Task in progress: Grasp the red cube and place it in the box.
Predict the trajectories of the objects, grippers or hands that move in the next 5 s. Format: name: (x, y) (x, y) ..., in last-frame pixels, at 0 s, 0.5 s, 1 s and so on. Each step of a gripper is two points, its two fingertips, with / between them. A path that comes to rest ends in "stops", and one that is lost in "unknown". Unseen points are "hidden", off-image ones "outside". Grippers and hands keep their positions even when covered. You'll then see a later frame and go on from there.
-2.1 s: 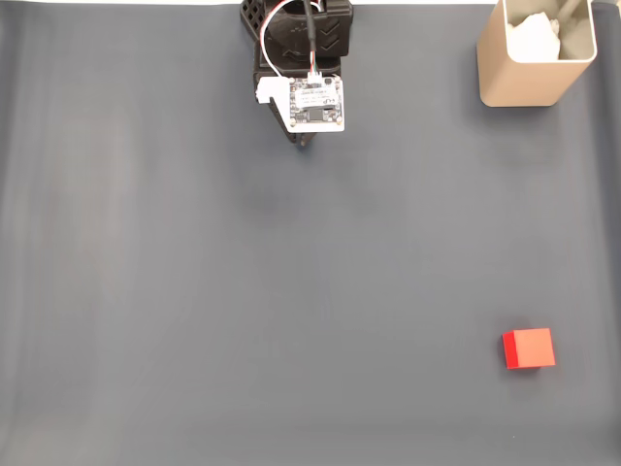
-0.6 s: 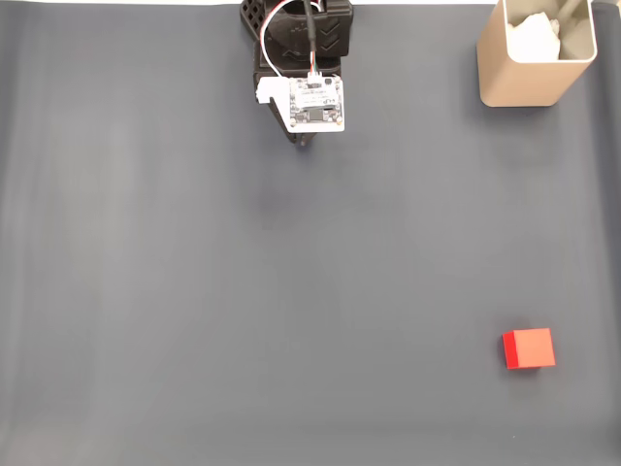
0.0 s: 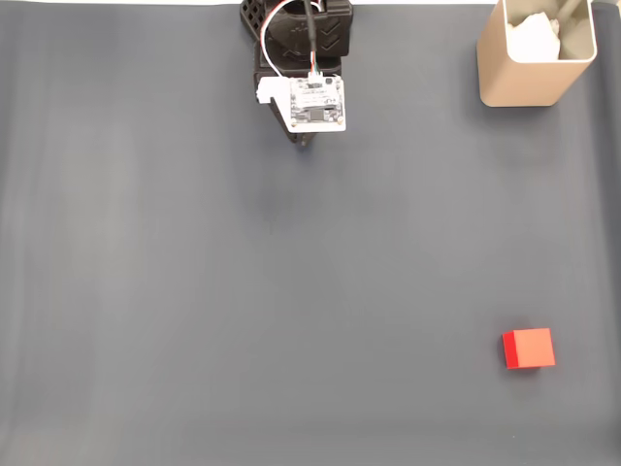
black gripper: (294, 142)/(304, 145) (298, 142)/(307, 145) (298, 142)/(307, 145) (298, 149)/(307, 152) (303, 184)/(313, 185) (332, 182)/(343, 181) (386, 174)/(398, 171) (458, 177)/(470, 171) (487, 200)/(501, 193) (497, 234)/(520, 222) (508, 266)/(555, 243)

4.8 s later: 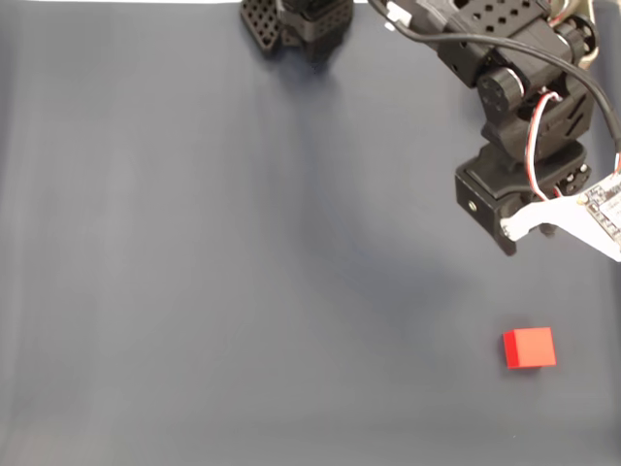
red cube: (529, 349) (529, 349) (529, 349) (529, 349) (529, 349) (530, 348) (544, 337) (552, 330) (550, 331) (546, 328) (547, 305)
black gripper: (511, 254)/(550, 234) (503, 282)/(563, 256) (492, 301)/(570, 277) (496, 327)/(580, 296) (498, 340)/(589, 309) (501, 347)/(592, 315) (515, 339)/(603, 302) (523, 335)/(596, 303) (522, 336)/(571, 316) (520, 335)/(563, 318) (522, 314)/(565, 296)

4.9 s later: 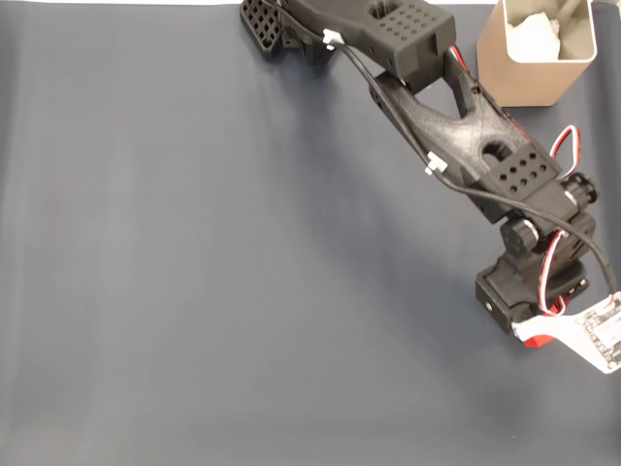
red cube: (543, 321) (561, 238) (578, 155) (590, 86) (598, 26) (590, 18) (582, 10) (574, 2) (573, 3) (583, 3) (537, 38)
black gripper: (518, 329)/(562, 312) (539, 252)/(578, 231) (560, 175)/(595, 151) (578, 109)/(605, 82) (593, 50)/(611, 21) (584, 41)/(602, 14) (575, 32)/(593, 7) (567, 23)/(583, 0) (566, 24)/(582, 0) (579, 23)/(593, 0) (583, 23)/(599, 0)

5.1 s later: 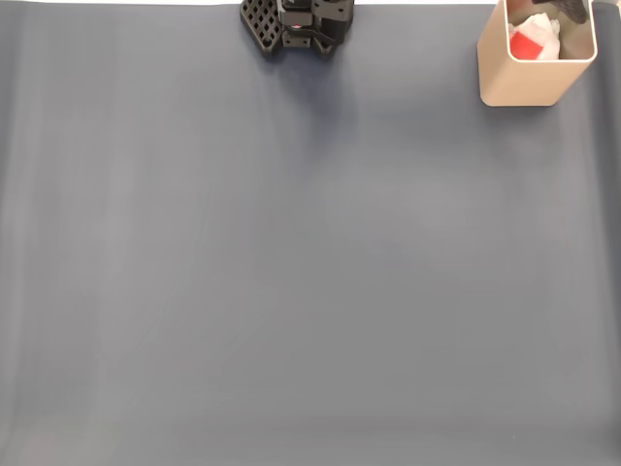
black gripper: (583, 22)/(600, 0) (573, 27)/(590, 0) (571, 39)/(587, 8) (545, 83)/(559, 58) (447, 155)/(461, 143) (351, 198)/(365, 197) (292, 191)/(305, 193) (288, 174)/(299, 176) (289, 164)/(299, 166) (292, 150)/(300, 152) (293, 142)/(302, 145)

